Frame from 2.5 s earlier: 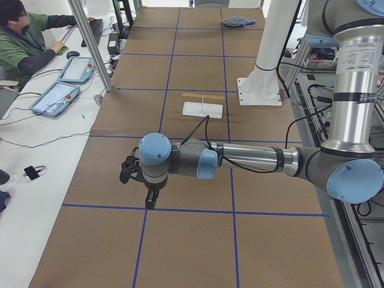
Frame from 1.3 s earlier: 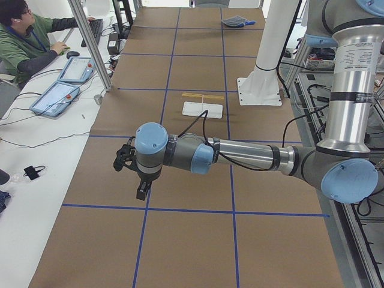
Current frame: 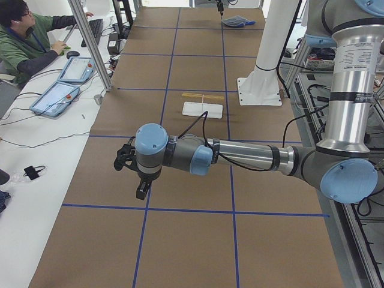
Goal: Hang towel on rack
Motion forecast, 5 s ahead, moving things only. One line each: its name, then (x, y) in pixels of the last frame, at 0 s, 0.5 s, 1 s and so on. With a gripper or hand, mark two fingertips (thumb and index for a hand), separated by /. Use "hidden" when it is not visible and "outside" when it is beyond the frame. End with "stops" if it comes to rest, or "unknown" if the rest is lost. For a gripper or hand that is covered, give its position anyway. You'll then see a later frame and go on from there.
blue and grey towel: (238, 22) (238, 22) (238, 22) (238, 22) (238, 22) (236, 23) (233, 23) (217, 27) (197, 32) (178, 36) (173, 42)
hand on the left: (62, 42)/(69, 47) (62, 41)/(69, 48) (65, 44)/(72, 50) (69, 46)/(76, 51) (72, 49)/(80, 53) stops
hand on the right: (88, 17)/(94, 15) (88, 18)/(95, 17) (89, 20)/(96, 19) (90, 22)/(97, 21) (92, 24)/(98, 23) (92, 25)/(98, 23) (92, 25)/(98, 23) (92, 25)/(98, 24) (91, 25)/(98, 24) (91, 25)/(98, 24) (90, 28)/(95, 27)
robot's left gripper: (143, 194)/(153, 173) (143, 194)/(153, 173) (143, 194)/(153, 173) (143, 194)/(153, 173) (143, 194)/(152, 173) (143, 194)/(152, 173) (143, 194)/(152, 173) (143, 193)/(152, 173) (135, 185)/(143, 164) (128, 167)/(136, 147) (135, 122)/(133, 105)
robot's right gripper: (221, 17)/(218, 13) (222, 20)/(219, 16) (223, 22)/(220, 19) (224, 23)/(221, 20) (224, 24)/(222, 21) (223, 22)/(223, 22) (220, 22)/(219, 22) (204, 15)/(204, 15) (186, 10)/(186, 10) (176, 17)/(176, 17) (174, 27)/(174, 27)

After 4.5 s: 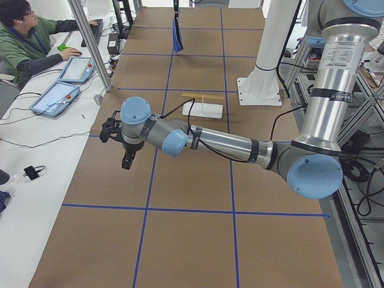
blue and grey towel: (177, 37) (173, 42) (174, 50) (174, 54) (174, 57) (175, 59) hidden hidden hidden hidden hidden
hand on the left: (74, 50)/(82, 53) (74, 50)/(82, 53) (73, 49)/(82, 53) (71, 48)/(80, 51) (69, 46)/(78, 50) (65, 45)/(73, 48) (59, 43)/(66, 46) (54, 41)/(58, 45) (34, 37)/(40, 43) (8, 31)/(16, 40) outside
hand on the right: (91, 25)/(98, 24) (90, 28)/(95, 27) (83, 33)/(87, 32) (80, 34)/(85, 33) (80, 33)/(85, 32) (74, 36)/(79, 35) (63, 42)/(68, 41) (52, 49)/(56, 47) (47, 53)/(51, 50) (46, 56)/(49, 53) (46, 56)/(49, 53)
robot's left gripper: (128, 166)/(136, 146) (136, 121)/(133, 104) (149, 90)/(139, 78) (157, 78)/(146, 68) (165, 69)/(152, 61) (170, 63)/(156, 56) (173, 61)/(160, 54) (174, 61)/(161, 54) (172, 60)/(162, 55) (166, 57)/(166, 56) (164, 56)/(164, 56)
robot's right gripper: (176, 18)/(176, 18) (174, 27)/(174, 27) (174, 30)/(174, 30) (177, 36)/(177, 36) (176, 42)/(176, 42) (171, 45)/(171, 45) (168, 44)/(168, 44) (167, 43)/(167, 43) (166, 42)/(166, 42) (167, 42)/(167, 42) (167, 42)/(169, 40)

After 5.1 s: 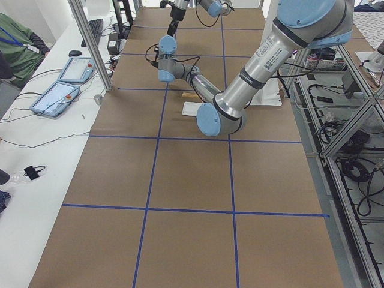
blue and grey towel: hidden hidden (183, 62) hidden hidden hidden hidden hidden (188, 100) stops
robot's left gripper: (164, 56)/(163, 56) (161, 55)/(160, 55) (175, 57)/(175, 57) (189, 73)/(189, 72) (189, 84)/(189, 83) (183, 94)/(183, 94) (186, 98)/(186, 97) (187, 101)/(187, 98) (182, 104)/(184, 95) (168, 111)/(172, 96) (146, 121)/(153, 108)
robot's right gripper: (167, 41)/(169, 39) (167, 33)/(169, 29) (162, 35)/(163, 29) (160, 35)/(160, 28) (159, 32)/(159, 25) (159, 32)/(158, 25) (158, 31)/(158, 25) stops

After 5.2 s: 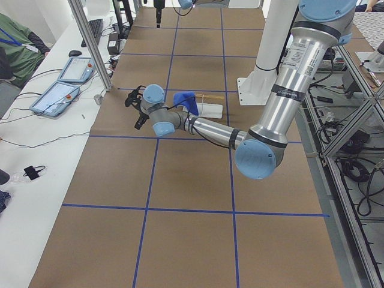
robot's left gripper: (134, 129)/(144, 116) (122, 148)/(135, 135) (130, 174)/(142, 158) (153, 201)/(159, 180) (167, 206)/(172, 183) (167, 205)/(172, 183) (168, 206)/(173, 184) (169, 208)/(174, 186) (171, 210)/(176, 187) stops
robot's right gripper: (157, 28)/(158, 21) (156, 23)/(156, 16) (158, 16)/(157, 10) (169, 6)/(167, 1) (182, 5)/(181, 0) (190, 7)/(189, 2) stops

